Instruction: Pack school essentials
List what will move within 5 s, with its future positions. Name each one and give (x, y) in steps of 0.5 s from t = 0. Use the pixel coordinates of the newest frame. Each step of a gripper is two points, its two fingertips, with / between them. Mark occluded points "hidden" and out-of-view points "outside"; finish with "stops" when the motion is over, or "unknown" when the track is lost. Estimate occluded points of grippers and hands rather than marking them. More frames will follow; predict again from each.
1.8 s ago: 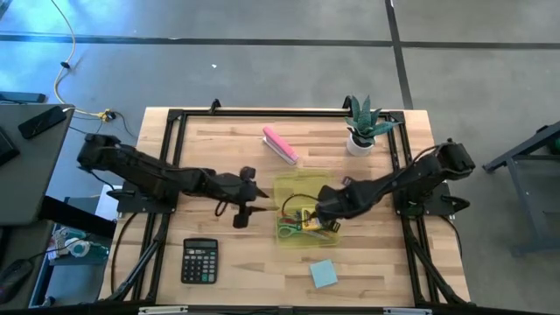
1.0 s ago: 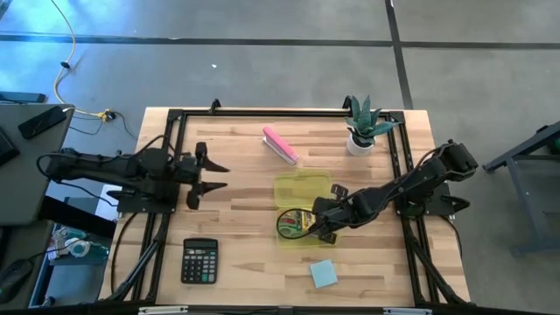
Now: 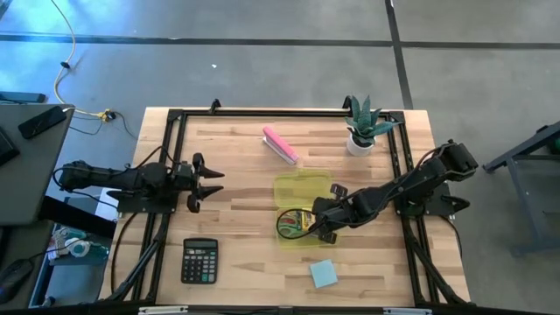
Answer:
robot's right gripper: (319, 216)/(321, 212) (320, 219)/(321, 215) (310, 221)/(311, 217) (310, 221)/(311, 217) (318, 237)/(319, 225) (325, 256)/(327, 231) (328, 276)/(327, 250) (324, 283)/(322, 258) (324, 285)/(322, 261) (325, 284)/(324, 260) (326, 290)/(324, 265)

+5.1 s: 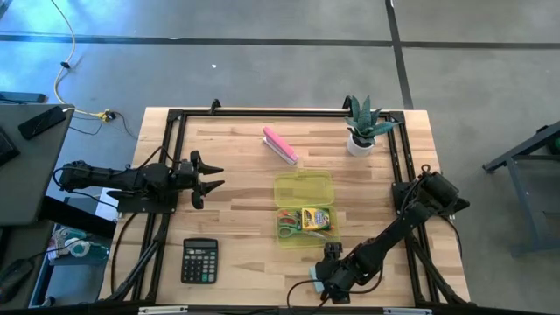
light blue sticky note pad: (323, 277) (323, 277) (322, 277) (319, 277) (316, 276) (310, 272) (307, 259) (309, 243) (310, 233) (312, 222) (313, 219)
robot's right gripper: (326, 289)/(324, 264) (327, 290)/(325, 266) (326, 289)/(325, 264) (324, 284)/(324, 259) (321, 282)/(320, 261) (312, 283)/(310, 261) (308, 271)/(308, 249) (311, 245)/(312, 224) (316, 229)/(318, 209) stops

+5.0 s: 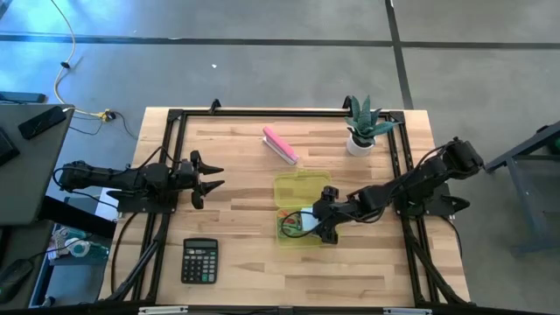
robot's left gripper: (224, 171)/(225, 182) (224, 171)/(225, 182) (224, 171)/(225, 182) (224, 171)/(225, 182) (224, 171)/(225, 181) (224, 172)/(224, 181) (230, 179)/(229, 188) (247, 189)/(246, 198) (258, 200)/(258, 210) (265, 189)/(268, 198) (261, 180)/(265, 188)
robot's right gripper: (313, 230)/(315, 207) (311, 223)/(315, 200) (317, 191)/(326, 170) (329, 185)/(340, 167) (334, 198)/(345, 182) (329, 190)/(342, 177) (328, 179)/(343, 171) (326, 180)/(340, 172) (326, 181)/(339, 173) (326, 184)/(340, 178) (326, 197)/(339, 189)

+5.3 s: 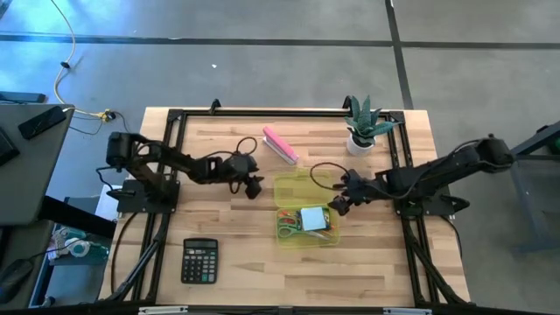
translucent yellow pencil case: (305, 209) (305, 209) (305, 209) (305, 209) (304, 211) (302, 214) (304, 220) (309, 227) (313, 233) stops
light blue sticky note pad: (313, 219) (313, 219) (313, 219) (313, 219) (313, 220) (312, 222) (315, 227) (320, 234) (325, 238) stops
yellow crayon box: (316, 219) (316, 219) (316, 219) (316, 219) (315, 220) (314, 221) (317, 225) (322, 232) (327, 236) stops
green-handled scissors: (300, 232) (300, 232) (300, 232) (300, 232) (300, 234) (301, 237) (305, 243) (312, 250) (318, 255) (323, 256) (324, 256)
robot's left gripper: (259, 171)/(263, 178) (258, 165)/(262, 170) (263, 165)/(263, 165) (267, 164)/(267, 164) (271, 169)/(271, 169) (275, 180)/(275, 180) (276, 188)/(276, 188) (281, 197)/(281, 197) (285, 202)/(285, 202) stops
robot's right gripper: (328, 204)/(341, 195) (330, 219)/(340, 209) (334, 227)/(340, 221) (334, 230)/(340, 224) (334, 228)/(337, 225) (334, 225)/(335, 224) (333, 222)/(334, 222) (333, 218)/(334, 218) stops

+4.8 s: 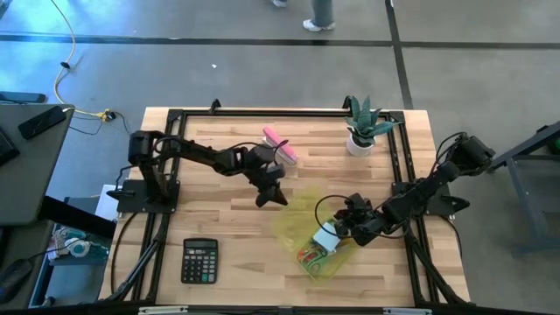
robot's left gripper: (287, 205)/(287, 205) (287, 210)/(287, 210) (290, 219)/(290, 219) (293, 221)/(293, 221) (294, 227)/(294, 227) (297, 223)/(296, 226) (293, 225)/(292, 228) (266, 212)/(266, 216) (259, 219)/(259, 223) (267, 215)/(267, 219) (269, 217)/(270, 221)
robot's right gripper: (334, 215)/(335, 214) (333, 214)/(334, 214) (333, 212)/(334, 211) (332, 211)/(333, 210) (331, 210)/(332, 210) (330, 209)/(331, 208) (330, 209)/(331, 208) (329, 212)/(329, 211) (330, 220)/(331, 219) (340, 245)/(340, 243) (360, 267)/(360, 266)

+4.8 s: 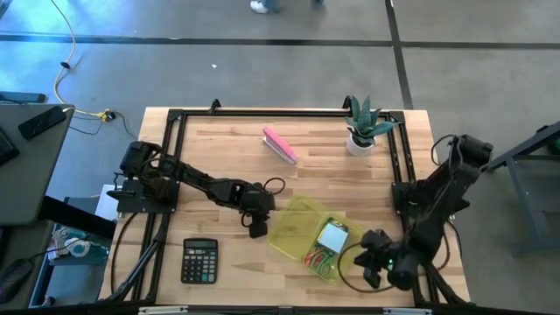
light blue sticky note pad: (333, 237) (333, 237) (335, 238) (337, 238) (338, 238) (339, 237) (338, 237) (331, 234) (320, 227) (309, 220) (309, 218)
yellow crayon box: (333, 234) (333, 234) (336, 235) (338, 235) (339, 235) (340, 234) (339, 234) (332, 231) (321, 225) (309, 218) (309, 215)
green-handled scissors: (331, 257) (331, 257) (334, 259) (337, 260) (338, 260) (340, 260) (340, 260) (335, 257) (327, 251) (318, 245) (318, 243)
robot's left gripper: (268, 215)/(269, 218) (271, 218)/(272, 222) (276, 223)/(276, 226) (279, 224)/(279, 228) (281, 224)/(281, 227) (287, 226)/(287, 229) (293, 231)/(292, 234) (297, 230)/(296, 233) (298, 230)/(297, 233) (299, 226)/(299, 229) (300, 222)/(300, 225)
robot's right gripper: (354, 261)/(354, 260) (357, 262)/(358, 261) (354, 257)/(354, 256) (354, 257)/(355, 256) (356, 258)/(357, 256) (357, 257)/(357, 256) (356, 256)/(357, 255) (353, 254)/(354, 252) (345, 242)/(346, 241) (334, 232)/(335, 231) (332, 228)/(333, 227)

